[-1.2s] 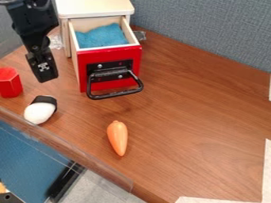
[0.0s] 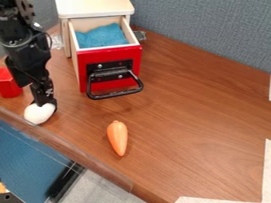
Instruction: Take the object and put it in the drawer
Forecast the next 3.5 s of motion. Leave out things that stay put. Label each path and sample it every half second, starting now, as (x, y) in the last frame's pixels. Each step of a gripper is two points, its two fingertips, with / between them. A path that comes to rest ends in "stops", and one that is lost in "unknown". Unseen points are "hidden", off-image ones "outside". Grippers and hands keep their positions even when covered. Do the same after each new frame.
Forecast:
white and black toy sushi: (41, 110) (41, 110) (39, 108) (33, 97) (22, 61) (42, 34) (72, 13) (87, 15)
black robot gripper: (45, 104)/(23, 86) (43, 114)/(21, 96) (39, 120)/(19, 105) (32, 114)/(16, 104) (21, 79)/(3, 71) (42, 52)/(25, 43) (72, 30)/(57, 23) (87, 31)/(70, 23)

